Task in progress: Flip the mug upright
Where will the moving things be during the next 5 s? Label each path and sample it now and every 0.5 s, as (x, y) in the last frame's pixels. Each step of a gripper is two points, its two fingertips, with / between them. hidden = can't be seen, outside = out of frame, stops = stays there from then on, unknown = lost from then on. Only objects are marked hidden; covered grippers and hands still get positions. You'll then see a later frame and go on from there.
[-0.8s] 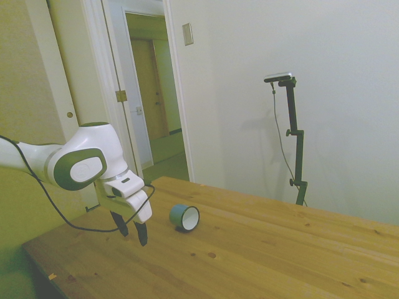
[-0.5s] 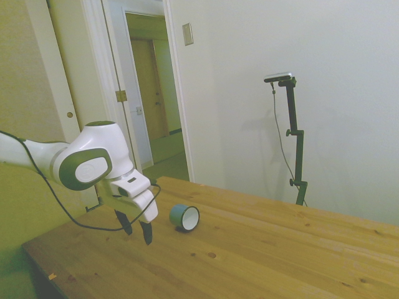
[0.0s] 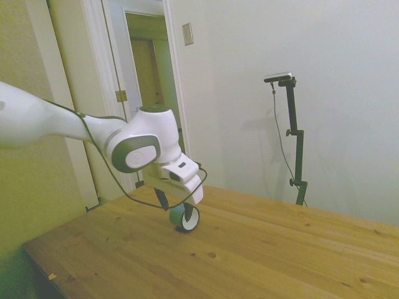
teal enamel mug: (185, 217) (185, 217) (185, 217) (185, 217) (185, 217) (184, 217) (183, 217) (180, 215) (176, 212) (177, 206) (158, 194)
gripper: (187, 218)/(168, 208) (195, 212)/(177, 201) (191, 215)/(173, 202) (187, 216)/(170, 202) (183, 214)/(168, 199) (180, 213)/(166, 197) (179, 213)/(165, 197) (177, 210)/(166, 197) (174, 206)/(170, 201) (171, 201)/(171, 201) (150, 187)/(150, 187)

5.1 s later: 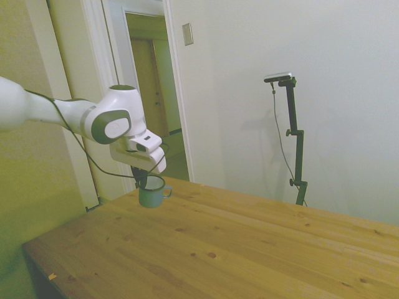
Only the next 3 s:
teal enamel mug: (153, 191) (169, 201) (182, 222) (188, 239) (187, 240) (186, 242) (185, 244)
gripper: (145, 186)/(145, 186) (158, 195)/(158, 195) (173, 217)/(173, 217) (181, 231)/(181, 231) (180, 236)/(180, 236) (178, 237)/(178, 237) (172, 224)/(167, 221)

